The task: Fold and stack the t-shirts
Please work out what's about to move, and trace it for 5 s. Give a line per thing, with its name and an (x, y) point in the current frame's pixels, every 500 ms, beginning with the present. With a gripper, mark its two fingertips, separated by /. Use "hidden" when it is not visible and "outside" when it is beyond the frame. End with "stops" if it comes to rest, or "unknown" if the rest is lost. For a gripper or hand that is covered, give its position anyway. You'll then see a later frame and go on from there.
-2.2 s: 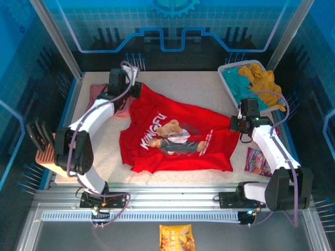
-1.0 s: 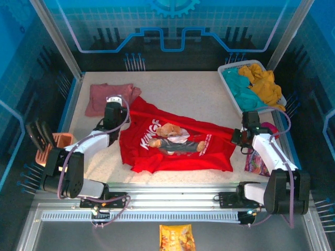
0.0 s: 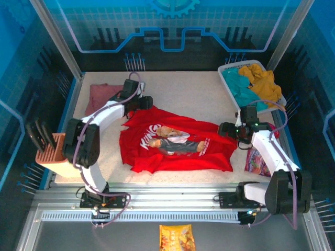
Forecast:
robot's left gripper: (141, 102)/(149, 102) (148, 111)/(155, 111) (144, 113)/(150, 112) (147, 116)/(150, 115) (147, 115)/(148, 115) (147, 123)/(147, 123) (139, 129)/(155, 128) (141, 95)/(153, 96) (138, 96)/(149, 98) (137, 95)/(146, 97) (138, 98)/(143, 99)
robot's right gripper: (222, 132)/(238, 137) (221, 132)/(237, 137) (221, 132)/(237, 137) (221, 132)/(237, 137) (221, 132)/(237, 136) (220, 132)/(236, 136) (223, 132)/(238, 138) (229, 131)/(243, 139) (227, 134)/(240, 142) (227, 133)/(238, 141) (234, 138)/(237, 140)

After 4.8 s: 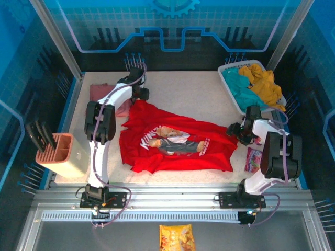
red t-shirt with bear print: (174, 140) (174, 140) (174, 140) (174, 140) (174, 139) (173, 134) (172, 130) stops
robot's left gripper: (137, 96)/(145, 97) (138, 97)/(142, 98) (135, 93)/(141, 94) (135, 98)/(140, 99) (137, 99)/(137, 99) (121, 95)/(122, 95) (116, 96)/(116, 96) (107, 98)/(121, 95) (116, 115)/(130, 112) (119, 127)/(131, 124) (121, 133)/(131, 130)
robot's right gripper: (228, 134)/(238, 141) (230, 134)/(230, 135) (231, 134)/(232, 134) (232, 131)/(233, 131) (233, 128)/(233, 129) (233, 119)/(234, 119) (230, 104)/(230, 104) (218, 98)/(234, 101) (190, 124)/(205, 121) (174, 145)/(180, 141) (168, 143)/(173, 141)

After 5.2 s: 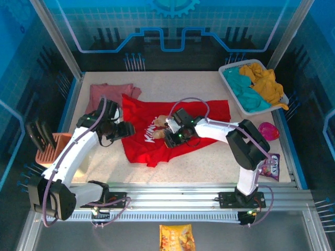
robot's left gripper: (122, 136)/(132, 133) (126, 145)/(134, 142) (142, 156)/(150, 155) (145, 162)/(152, 162) (148, 164)/(153, 164) (147, 163)/(147, 163) (144, 154)/(144, 154) (130, 145)/(131, 145) (129, 144)/(129, 144) (123, 142)/(123, 142) (115, 140)/(115, 140)
robot's right gripper: (168, 145)/(172, 143) (167, 144)/(167, 144) (165, 145)/(171, 142) (179, 133)/(191, 130) (207, 133)/(220, 137) (223, 134)/(235, 140) (229, 133)/(238, 140) (230, 133)/(236, 138) (235, 130)/(235, 130) (239, 132)/(240, 132) (241, 140)/(241, 141)

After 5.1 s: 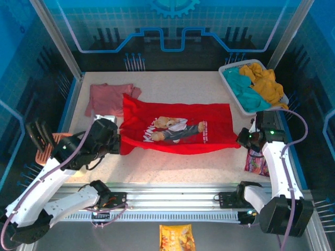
robot's left gripper: (115, 140)/(116, 140) (118, 131)/(118, 131) (120, 118)/(121, 118) (118, 106)/(119, 106) (123, 105)/(123, 105) (115, 100)/(129, 103) (117, 114)/(130, 115) (117, 147)/(127, 143) (120, 146)/(126, 143) (122, 147)/(126, 145) (121, 141)/(121, 141)
robot's right gripper: (240, 141)/(241, 141) (237, 138)/(237, 138) (233, 127)/(233, 128) (231, 124)/(231, 124) (231, 122)/(231, 122) (226, 118)/(236, 122) (210, 116)/(226, 120) (224, 132)/(238, 139) (229, 140)/(237, 145) (230, 141)/(236, 145) (234, 143)/(234, 144)

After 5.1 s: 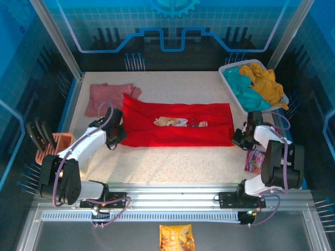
robot's left gripper: (119, 139)/(119, 139) (115, 144)/(117, 143) (111, 137)/(122, 135) (119, 123)/(130, 120) (119, 125)/(129, 122) (113, 127)/(124, 123) (126, 112)/(138, 108) (134, 106)/(144, 101) (124, 102)/(134, 100) (125, 99)/(135, 97) (130, 102)/(133, 101)
robot's right gripper: (235, 144)/(235, 144) (239, 143)/(239, 144) (232, 138)/(243, 145) (217, 123)/(230, 126) (223, 121)/(237, 125) (204, 118)/(219, 119) (186, 115)/(200, 113) (190, 118)/(205, 115) (191, 122)/(206, 120) (192, 125)/(207, 122) (193, 125)/(208, 123)

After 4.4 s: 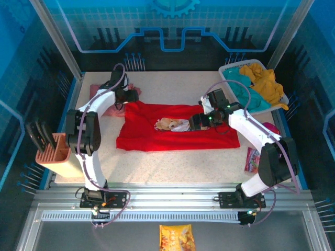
red t-shirt with bear print: (177, 127) (177, 127) (177, 127) (179, 125) (180, 122) stops
robot's left gripper: (125, 100)/(135, 98) (128, 102)/(134, 101) (140, 102)/(140, 102) (153, 95)/(153, 95) (165, 85)/(165, 85) (157, 89)/(166, 87) (141, 94)/(154, 88) (168, 140)/(177, 133) (182, 144)/(186, 138) (184, 148)/(187, 142) (185, 146)/(187, 142)
robot's right gripper: (192, 125)/(207, 122) (193, 125)/(208, 123) (194, 126)/(209, 123) (199, 126)/(214, 124) (206, 127)/(222, 127) (208, 128)/(224, 129) (217, 127)/(235, 131) (218, 129)/(235, 135) (219, 128)/(235, 134) (221, 128)/(237, 135) (222, 129)/(238, 136)

